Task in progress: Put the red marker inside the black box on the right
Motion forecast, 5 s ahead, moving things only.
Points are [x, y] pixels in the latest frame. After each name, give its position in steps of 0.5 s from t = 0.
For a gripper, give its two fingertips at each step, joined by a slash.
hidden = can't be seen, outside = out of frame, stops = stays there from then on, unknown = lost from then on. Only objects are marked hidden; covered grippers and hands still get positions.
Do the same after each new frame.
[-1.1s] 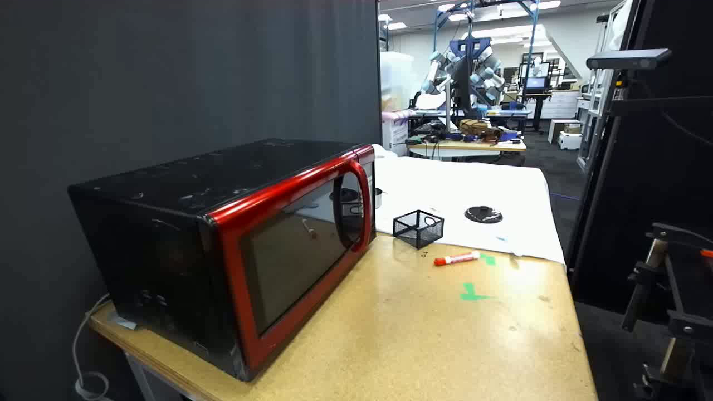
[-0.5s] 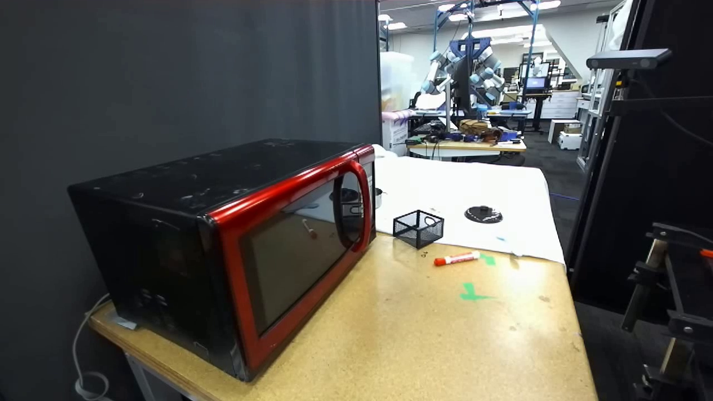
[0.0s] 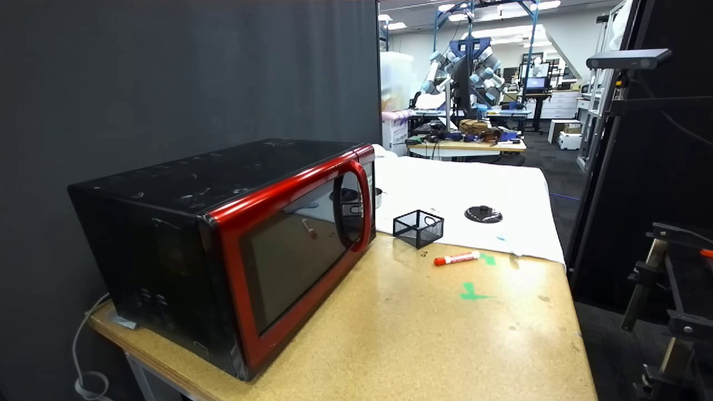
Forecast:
gripper: outside [545, 73]/[577, 71] [504, 125]/[534, 128] [501, 125]/[531, 127] [482, 158]/[511, 167] [449, 203]/[466, 219] [446, 193]/[467, 210] [445, 193]/[468, 209] [446, 212]/[469, 227] [443, 225]/[463, 241] [452, 232]/[470, 248]

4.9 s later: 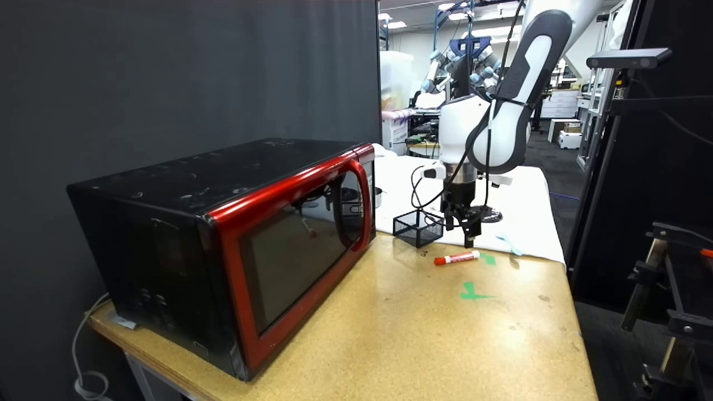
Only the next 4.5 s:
red marker: [457, 258] [457, 258] [455, 256] [447, 234] [440, 213] [436, 196] [436, 190] [430, 214] [415, 227] [418, 232]
gripper: [451, 231]/[469, 247] [450, 246]/[468, 263] [450, 251]/[460, 261] [451, 252]/[454, 255] [444, 222]/[447, 225] [434, 190]/[437, 193] [438, 190]/[441, 193] [435, 211]/[439, 216] [430, 201]/[440, 214] [422, 195]/[435, 208]

